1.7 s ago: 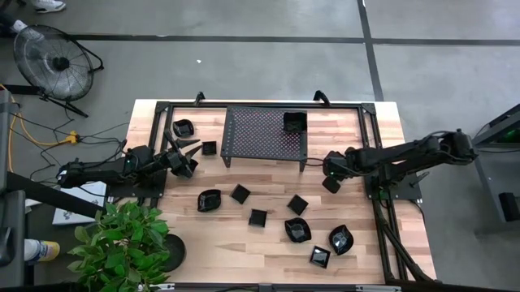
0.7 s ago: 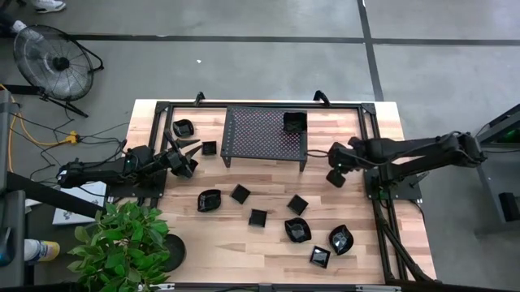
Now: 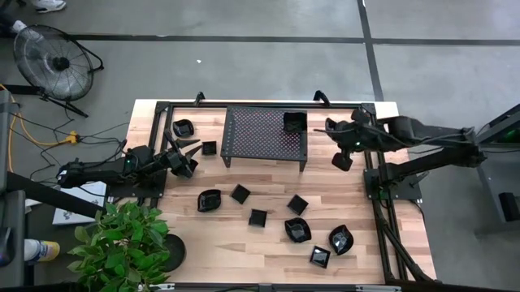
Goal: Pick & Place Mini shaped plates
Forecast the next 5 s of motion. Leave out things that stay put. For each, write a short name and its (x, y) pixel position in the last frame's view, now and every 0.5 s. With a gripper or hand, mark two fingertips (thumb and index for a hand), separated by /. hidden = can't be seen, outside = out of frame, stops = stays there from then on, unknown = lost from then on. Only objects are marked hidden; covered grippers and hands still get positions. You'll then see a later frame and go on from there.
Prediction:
black leaf-shaped mini plate: (336, 129) (313, 126) (290, 125) (271, 128) (264, 128) (266, 130) (265, 133) stops
robot's right gripper: (332, 139)/(332, 139) (313, 136)/(313, 136) (286, 138)/(286, 138) (270, 138)/(270, 138) (265, 138)/(265, 138) (265, 142)/(265, 142) (266, 143)/(266, 143) (267, 146)/(267, 144) (268, 147)/(268, 141) (268, 145)/(267, 136) (274, 147)/(274, 138)

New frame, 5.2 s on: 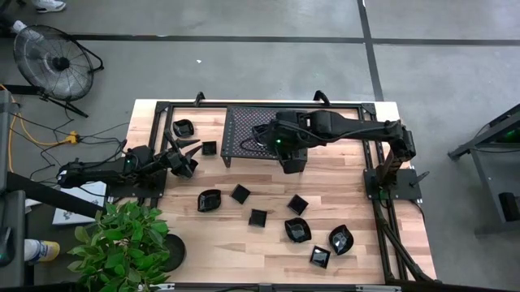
robot's right gripper: (279, 149)/(278, 140) (291, 164)/(289, 155) (296, 185)/(294, 176) (306, 211)/(305, 202) (313, 226)/(313, 218) (311, 227)/(313, 221) (309, 228)/(312, 222) (306, 227)/(309, 222) (304, 229)/(307, 223) stops

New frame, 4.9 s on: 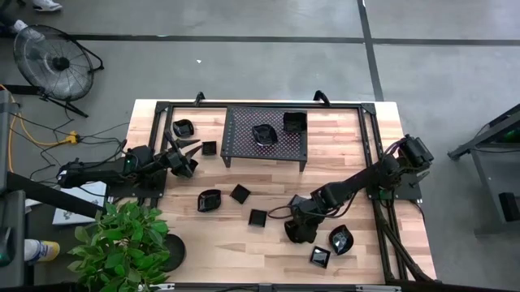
black leaf-shaped mini plate: (297, 231) (301, 235) (302, 235) (300, 232) (296, 217) (289, 187) (284, 140) (262, 121) (264, 127) (265, 132) (265, 132)
robot's right gripper: (306, 226)/(306, 224) (306, 225)/(306, 225) (305, 225)/(305, 225) (305, 224)/(305, 224) (301, 208)/(301, 208) (296, 176)/(296, 176) (289, 131)/(289, 131) (271, 114)/(271, 114) (269, 118)/(269, 118) (273, 123)/(273, 123) (273, 123)/(273, 123)

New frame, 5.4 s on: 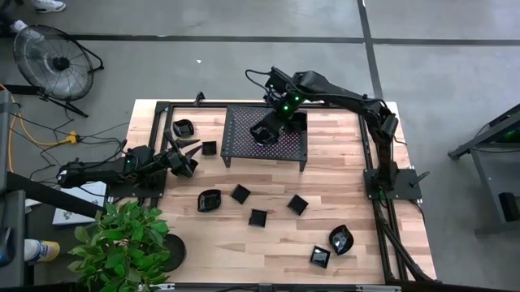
robot's right gripper: (272, 125)/(272, 125) (274, 124)/(274, 124) (273, 125)/(273, 125) (273, 125)/(273, 125) (272, 126)/(274, 124) (274, 126)/(277, 123) (285, 133)/(287, 130) (291, 163)/(292, 158) (291, 187)/(290, 182) (298, 205)/(297, 199) (329, 212)/(328, 208)

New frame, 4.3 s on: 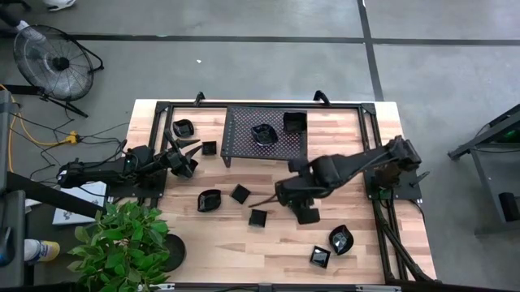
robot's right gripper: (295, 198)/(295, 192) (314, 209)/(314, 204) (337, 231)/(335, 226) (335, 233)/(332, 229) (333, 230)/(330, 226) (334, 232)/(331, 228) stops

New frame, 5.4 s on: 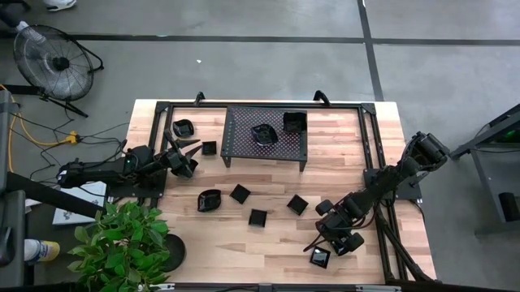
black leaf-shaped mini plate: (341, 241) (338, 242) (325, 238) (294, 210) (278, 176) (270, 152) (263, 134) (257, 121) (261, 125) (263, 129) (265, 132)
human hand: outside outside outside outside outside outside outside (278, 290)/(296, 287) (267, 290)/(288, 280) (260, 290)/(282, 276) (259, 290)/(280, 277)
robot's right gripper: (334, 235)/(332, 232) (334, 233)/(334, 233) (325, 229)/(325, 229) (292, 200)/(292, 200) (279, 165)/(279, 165) (274, 141)/(274, 141) (264, 123)/(264, 123) (264, 112)/(264, 112) (266, 116)/(266, 116) (270, 122)/(270, 122) (271, 123)/(271, 123)

